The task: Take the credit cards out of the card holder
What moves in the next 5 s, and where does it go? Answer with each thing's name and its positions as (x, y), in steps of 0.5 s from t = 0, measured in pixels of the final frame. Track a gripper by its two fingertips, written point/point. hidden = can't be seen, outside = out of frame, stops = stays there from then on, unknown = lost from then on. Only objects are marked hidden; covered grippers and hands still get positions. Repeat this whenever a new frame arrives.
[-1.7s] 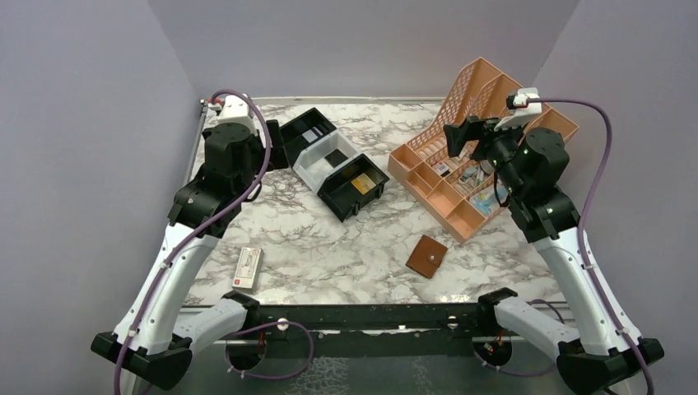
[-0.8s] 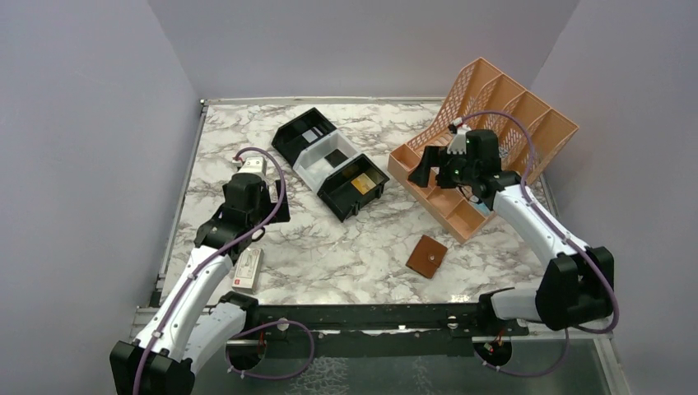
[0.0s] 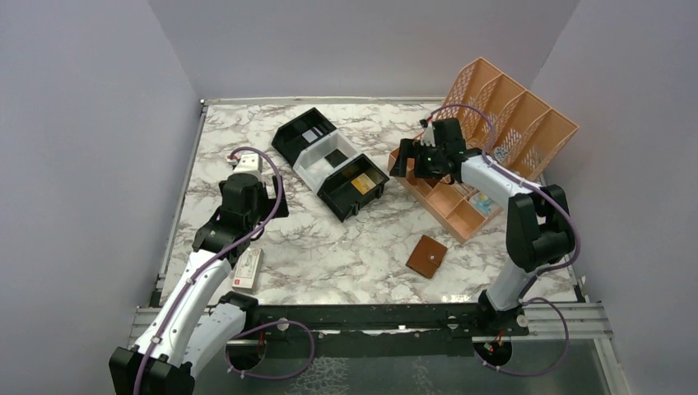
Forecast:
orange mesh desk organizer: (480, 151) (485, 144) (490, 137) (495, 136) (499, 135) (506, 135) stops
robot's right gripper: (392, 173)/(417, 175) (391, 144)/(417, 148) (392, 138)/(418, 137) (387, 152)/(406, 150) (393, 160)/(414, 157) (400, 158)/(423, 154) (407, 155)/(431, 151) (403, 151)/(427, 150) (355, 157)/(379, 158) (328, 162)/(351, 172) (327, 168)/(345, 177)

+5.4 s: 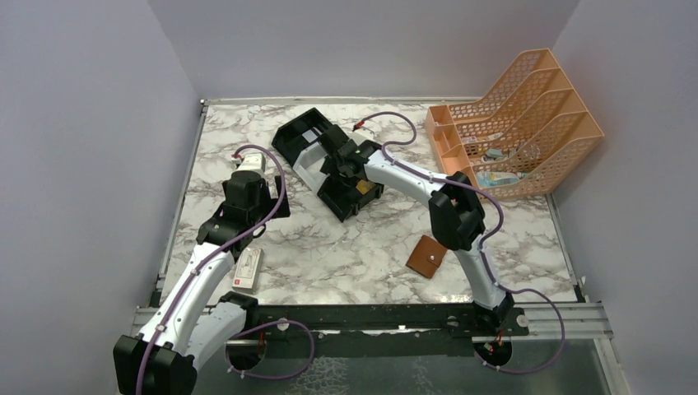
black and white three-bin tray: (329, 164) (327, 165) (326, 170) (335, 175) (347, 177) (355, 179) stops
robot's left gripper: (251, 202)/(284, 199) (251, 202)/(284, 199) (251, 202)/(284, 199) (251, 202)/(284, 199) (251, 202)/(284, 199) (251, 202)/(284, 200) (251, 203)/(284, 200) (249, 201)/(283, 198) (264, 195)/(296, 197) stops
robot's right gripper: (327, 172)/(344, 180) (329, 173)/(340, 179) (337, 175)/(346, 178) (355, 177)/(363, 178) (370, 177)/(377, 176) (373, 179)/(380, 178) (376, 182)/(384, 181) (367, 173)/(396, 168) (411, 199)/(445, 205) (429, 245)/(454, 256) (422, 254)/(441, 261)

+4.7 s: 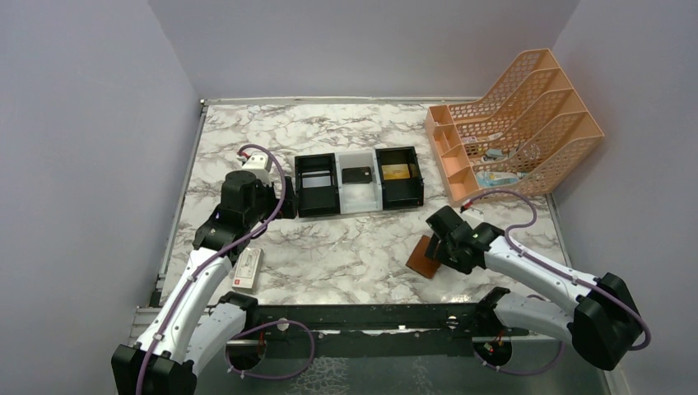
brown leather card holder: (426, 256) (412, 255) (394, 257) (386, 258) (386, 258) (378, 261) (372, 266) (372, 266) (372, 266) (362, 265) (360, 262)
robot's left gripper: (265, 197)/(296, 198) (265, 198)/(296, 198) (268, 199)/(297, 200) (268, 199)/(297, 200) (281, 202)/(306, 203) (341, 245)/(361, 248) (353, 258)/(368, 259) (354, 255)/(368, 255) (353, 255)/(367, 256) (345, 243)/(365, 243) (323, 237)/(345, 234)
robot's right gripper: (431, 254)/(453, 264) (412, 253)/(428, 257) (385, 253)/(401, 250) (387, 251)/(399, 247) (388, 252)/(395, 250) (382, 254)/(384, 253) (379, 259)/(380, 259) (393, 258)/(397, 259) (394, 261)/(398, 261) (378, 255)/(379, 255) (360, 247)/(361, 247)

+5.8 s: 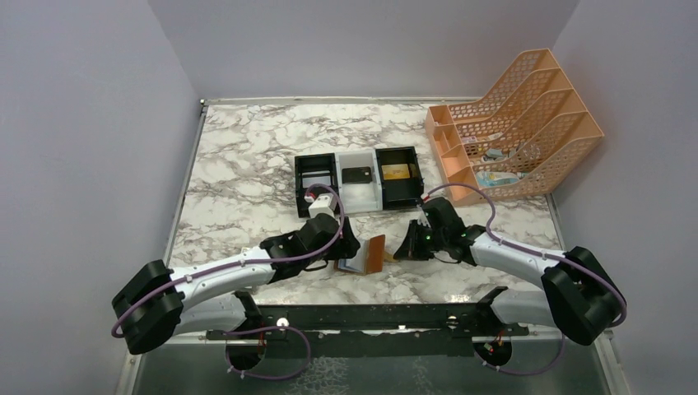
robot's left gripper: (340, 244)/(359, 244) (346, 253)/(363, 253) (349, 256)/(365, 256) (367, 260)/(381, 262) (375, 263)/(389, 266) (381, 260)/(391, 264) (381, 263)/(391, 267) (378, 255)/(392, 261) (357, 244)/(377, 249) (362, 257)/(377, 260) (362, 258)/(378, 261)
robot's right gripper: (395, 256)/(397, 256) (396, 258)/(397, 259) (395, 259)/(396, 259) (394, 255)/(399, 257) (394, 232)/(403, 235) (387, 230)/(389, 230) (379, 243)/(384, 243) (386, 258)/(388, 259) stops

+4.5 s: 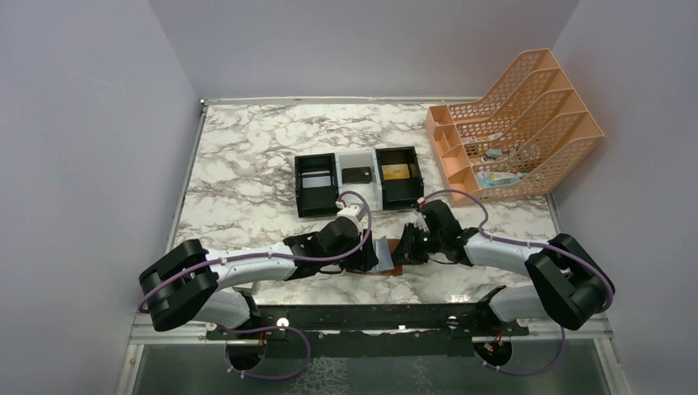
robot's left gripper: (362, 257)/(377, 260) (362, 258)/(378, 261) (359, 256)/(374, 258) (367, 252)/(380, 254) (385, 254)/(392, 255) (384, 256)/(390, 257) (367, 246)/(378, 248) (346, 254)/(356, 256) (350, 257)/(356, 257) (347, 260)/(351, 260) (340, 253)/(345, 252)
robot's right gripper: (389, 260)/(391, 261) (389, 259)/(392, 260) (387, 238)/(396, 239) (388, 242)/(391, 242) (405, 234)/(411, 236) (390, 246)/(394, 247) (390, 250)/(394, 251) (387, 251)/(391, 252) (380, 250)/(387, 251) (364, 256)/(379, 252) (366, 253)/(380, 250)

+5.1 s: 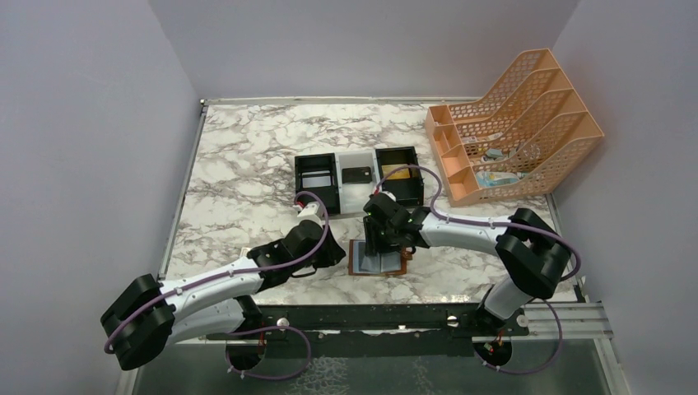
robot's left gripper: (339, 253)/(344, 252) (352, 254)/(361, 254) (359, 252)/(369, 253) (352, 249)/(364, 249) (354, 246)/(365, 246) (357, 256)/(367, 257) (358, 257)/(366, 256) (363, 254)/(369, 253) (385, 269)/(392, 269) (385, 270)/(392, 270) (355, 251)/(364, 252)
robot's right gripper: (367, 252)/(378, 250) (362, 252)/(371, 251) (363, 252)/(370, 253) (364, 251)/(370, 253) (364, 251)/(370, 252) (364, 250)/(370, 252) (363, 249)/(371, 253) (367, 238)/(379, 245) (392, 226)/(405, 233) (386, 247)/(390, 248) (383, 254)/(388, 255)

